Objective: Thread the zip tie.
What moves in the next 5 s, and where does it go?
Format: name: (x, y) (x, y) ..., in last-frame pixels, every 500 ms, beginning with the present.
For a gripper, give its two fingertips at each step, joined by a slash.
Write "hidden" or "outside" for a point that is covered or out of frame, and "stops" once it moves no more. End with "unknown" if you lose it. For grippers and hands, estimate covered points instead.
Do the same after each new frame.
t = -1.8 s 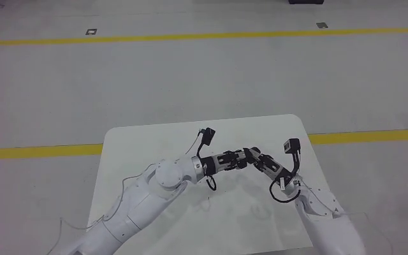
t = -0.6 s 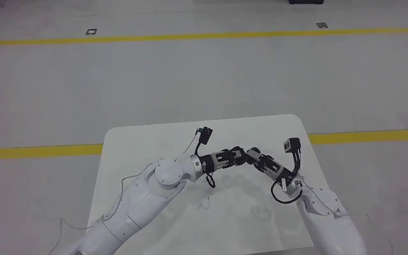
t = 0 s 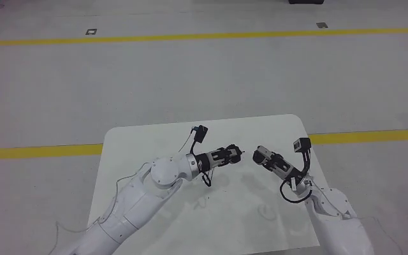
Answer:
black zip tie: (239, 153) (234, 154) (195, 134) (194, 135) (194, 135) (176, 131) (157, 139) (157, 139) (157, 139) (146, 137) (130, 134)
robot's left gripper: (240, 151)/(240, 151) (235, 152)/(235, 152) (196, 131)/(196, 131) (196, 132)/(196, 132) (196, 132)/(196, 132) (177, 129)/(177, 129) (157, 136)/(157, 136) (157, 136)/(157, 136) (157, 136)/(157, 136) (150, 133)/(150, 132) (129, 132)/(129, 132)
robot's right gripper: (258, 147)/(254, 152) (261, 149)/(256, 162) (226, 151)/(238, 167) (209, 152)/(226, 167) (200, 150)/(221, 163) (200, 150)/(221, 163) (194, 151)/(216, 162) (188, 154)/(213, 162) (186, 154)/(212, 160) (192, 157)/(222, 160) (193, 158)/(227, 160)

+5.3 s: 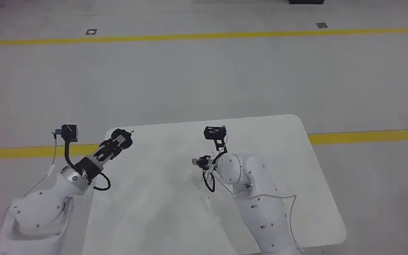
robot's right gripper: (190, 161)/(224, 162) (183, 165)/(216, 165) (184, 167)/(217, 168) (184, 169)/(214, 170) (187, 171)/(210, 171) (191, 171)/(212, 171) (191, 171)/(211, 171) (194, 171)/(215, 170) (197, 172)/(218, 171) (199, 172)/(220, 171) (201, 173)/(220, 172)

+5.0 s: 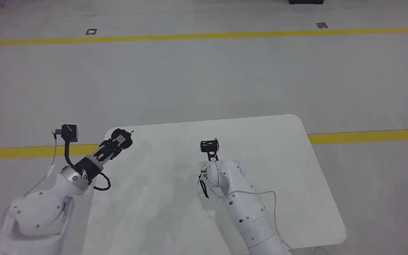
robot's right gripper: (201, 173)/(220, 172) (203, 173)/(219, 172) (204, 173)/(217, 172) (207, 173)/(215, 172) (204, 173)/(217, 172) (203, 175)/(215, 174) (202, 173)/(213, 173) (203, 173)/(212, 173) (202, 175)/(212, 174) (204, 174)/(211, 174) (208, 173)/(208, 173)

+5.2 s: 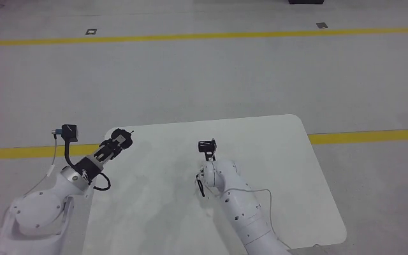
black zip tie: (129, 135) (129, 135) (129, 135) (141, 141) (152, 147) (162, 152) (169, 153) (177, 156) (183, 157) stops
black zip tie: hidden (214, 161) (215, 152) (222, 147) (229, 141) (232, 139) (229, 140) (220, 138) (206, 140) (200, 140) (198, 142)
robot's left gripper: (129, 132)/(129, 132) (129, 132)/(129, 132) (129, 132)/(129, 132) (134, 134)/(134, 134) (160, 149)/(160, 149) (163, 150)/(163, 149) (169, 151)/(169, 151) (173, 153)/(173, 153) (182, 155)/(183, 155) stops
robot's right gripper: (208, 172)/(208, 172) (212, 165)/(212, 165) (212, 154)/(212, 155) (220, 149)/(220, 149) (228, 141)/(228, 141) (227, 141)/(227, 141) (225, 142)/(225, 142) (220, 140)/(220, 140) (202, 142)/(202, 142) (197, 142)/(197, 142) (195, 143)/(195, 143)

